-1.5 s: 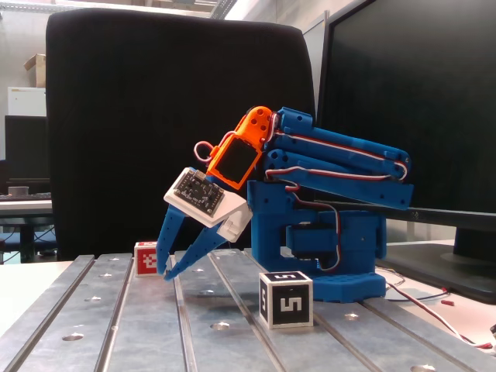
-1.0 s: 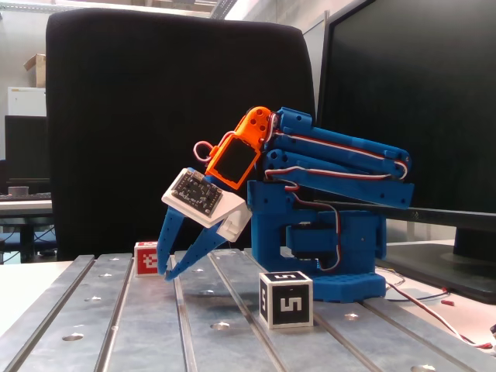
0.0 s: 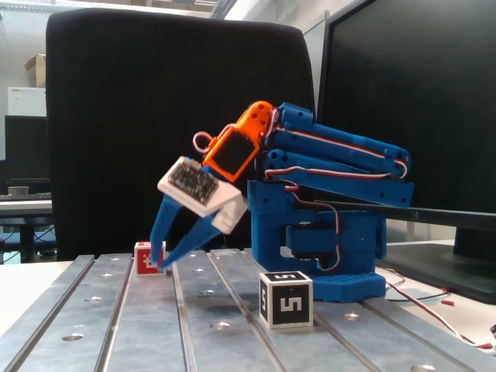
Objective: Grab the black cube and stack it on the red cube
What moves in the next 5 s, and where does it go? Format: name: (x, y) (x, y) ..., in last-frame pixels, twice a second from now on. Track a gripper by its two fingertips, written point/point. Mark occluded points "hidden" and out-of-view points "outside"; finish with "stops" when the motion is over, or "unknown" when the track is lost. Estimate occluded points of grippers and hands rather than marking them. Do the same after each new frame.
gripper: (143, 251)/(143, 251) (142, 229)/(142, 229) (134, 208)/(134, 208) (184, 217)/(184, 217) (225, 233)/(231, 228) (254, 250)/(263, 234) (256, 253)/(260, 236) (255, 265)/(256, 248) (254, 270)/(254, 253) (260, 271)/(260, 252) (262, 282)/(263, 266)

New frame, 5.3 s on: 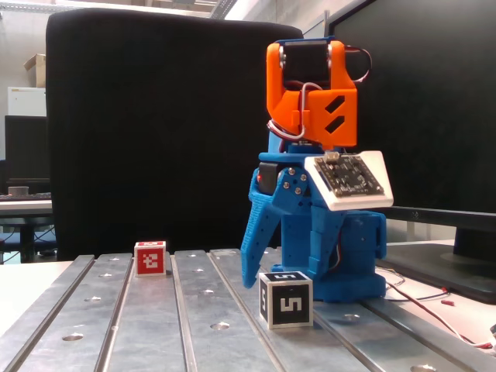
black cube: (286, 299) (286, 299) (286, 299) (286, 299) (286, 299) (288, 299) (291, 299) (291, 298) (283, 270) (236, 232) (185, 212)
gripper: (265, 294)/(265, 277) (265, 307)/(267, 286) (266, 312)/(267, 291) (265, 315)/(266, 294) (265, 316)/(267, 297) (264, 316)/(266, 299) (265, 316)/(266, 301) (265, 315)/(266, 299) (253, 289)/(255, 277) (218, 244)/(218, 238) (179, 227)/(185, 223)

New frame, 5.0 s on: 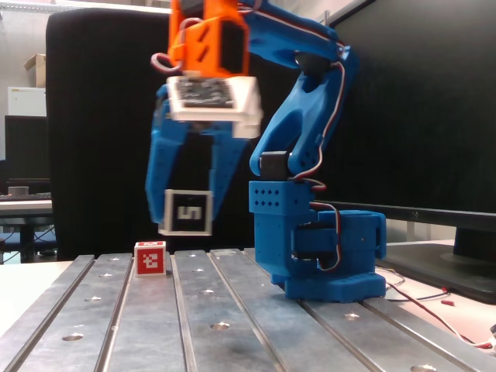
black cube: (185, 212) (135, 216) (137, 211) (139, 211) (141, 213) (144, 217) (146, 223) (148, 225) (149, 226) (150, 229) (150, 230)
gripper: (179, 227)/(185, 223) (144, 229)/(149, 223) (146, 221)/(149, 217) (148, 218)/(151, 214) (145, 222)/(149, 219) (141, 222)/(144, 218) (146, 233)/(149, 228) (149, 234)/(152, 230) (148, 233)/(150, 229) (149, 239)/(151, 234) (149, 239)/(151, 234)

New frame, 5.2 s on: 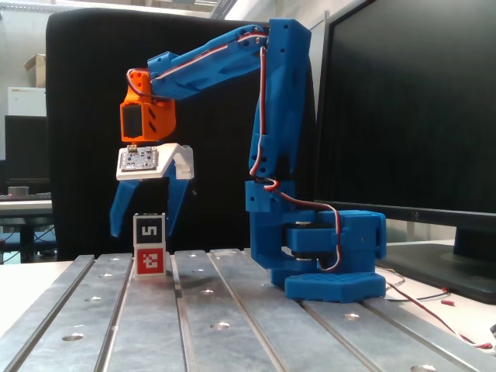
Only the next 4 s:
gripper: (149, 238)/(152, 230) (154, 224)/(158, 218) (147, 194)/(149, 191) (136, 190)/(134, 188) (118, 194)/(119, 193) (128, 230)/(129, 228) (135, 254)/(137, 252) (139, 266)/(141, 264) (139, 258)/(141, 257)

